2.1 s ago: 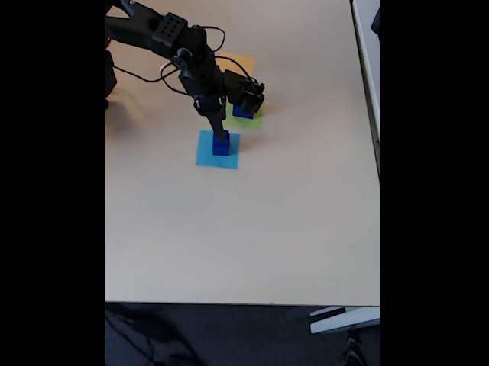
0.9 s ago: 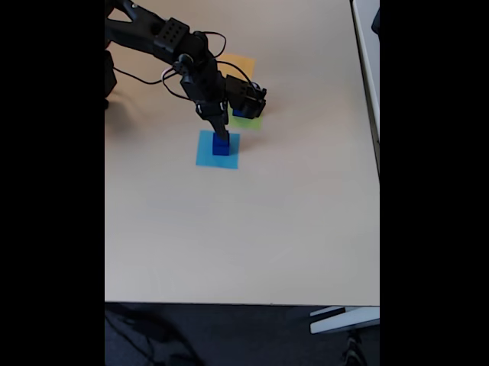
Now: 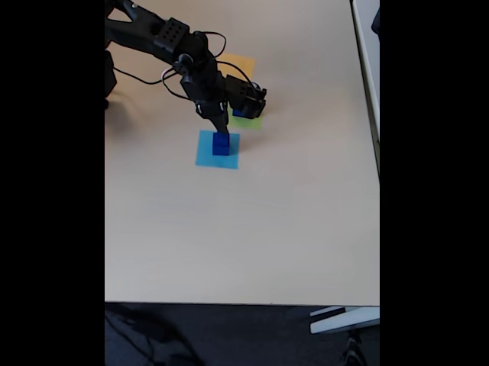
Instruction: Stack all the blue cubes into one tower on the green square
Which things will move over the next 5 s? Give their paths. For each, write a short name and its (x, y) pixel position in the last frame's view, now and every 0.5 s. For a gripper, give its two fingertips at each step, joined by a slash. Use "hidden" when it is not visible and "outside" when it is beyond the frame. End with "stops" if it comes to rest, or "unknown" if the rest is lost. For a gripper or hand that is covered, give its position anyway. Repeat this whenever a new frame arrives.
tiny blue cube: (224, 132) (224, 129) (224, 124) (240, 98) (245, 94) (248, 95) (249, 92) (248, 93) (247, 95) (247, 96) hidden
gripper: (229, 125)/(228, 130) (228, 125)/(228, 126) (228, 121)/(228, 123) (247, 93)/(247, 95) (249, 92)/(249, 94) (254, 93)/(253, 95) (254, 89)/(254, 91) (254, 89)/(253, 91) (252, 92)/(252, 94) (252, 93)/(251, 102) (280, 69)/(281, 88)

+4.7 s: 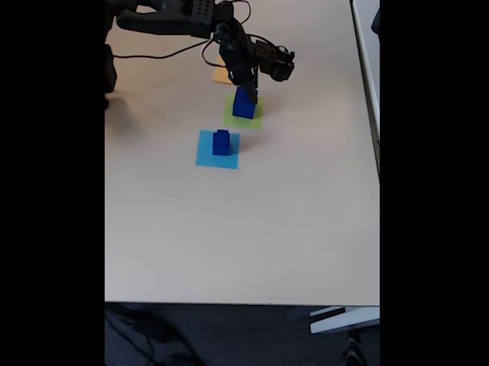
small blue cube: (223, 137) (223, 137) (223, 137) (223, 137) (223, 137) (223, 135) (223, 134) (231, 123) (243, 66) (245, 46) (241, 50)
gripper: (259, 89)/(258, 101) (270, 88)/(270, 107) (246, 118)/(244, 138) (235, 122)/(233, 140) (231, 127)/(229, 144) (227, 128)/(226, 143) (226, 128)/(225, 135) (230, 123)/(229, 130) (248, 56)/(247, 62) (251, 41)/(250, 47) (234, 60)/(233, 65)

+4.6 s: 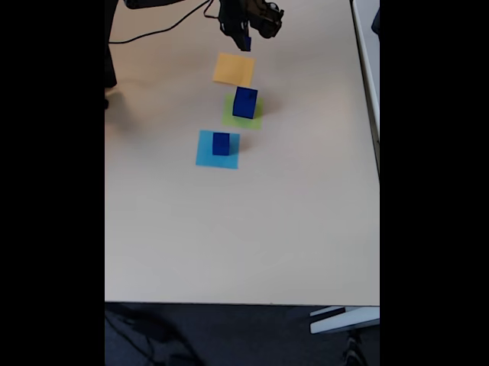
small blue cube: (245, 44) (240, 52) (235, 59) (234, 64) (236, 63) (236, 63) (236, 63) hidden hidden hidden hidden
gripper: (249, 42)/(248, 48) (234, 60)/(233, 66) (234, 61)/(233, 67) (239, 58)/(238, 64) (240, 57)/(239, 68) (285, 33)/(292, 51) (278, 58)/(283, 76) (260, 74)/(262, 89) (255, 80)/(257, 94) (251, 87)/(252, 101) (251, 88)/(252, 99)

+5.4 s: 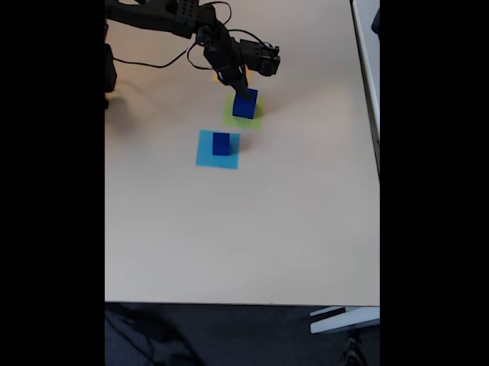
tiny blue cube: (247, 96) (247, 96) (247, 96) (246, 94) (245, 91) (243, 80) (241, 58) (239, 57) (235, 61) stops
gripper: (250, 88)/(250, 97) (248, 88)/(249, 97) (247, 90)/(247, 97) (247, 90)/(247, 96) (247, 90)/(247, 93) (247, 72)/(247, 75) (245, 56)/(244, 58) (243, 55)/(242, 57) (239, 60)/(238, 62) stops

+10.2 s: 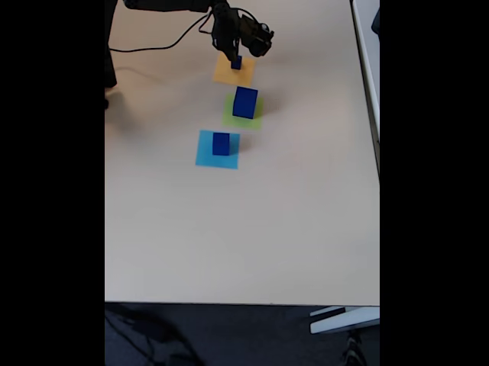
gripper: (239, 57)/(238, 60) (239, 57)/(238, 60) (241, 55)/(240, 58) (244, 54)/(243, 58) (261, 56)/(261, 65) (281, 67)/(284, 81) (250, 113)/(249, 130) (242, 118)/(240, 137) (233, 119)/(229, 146) (224, 130)/(221, 155) (227, 134)/(225, 157)

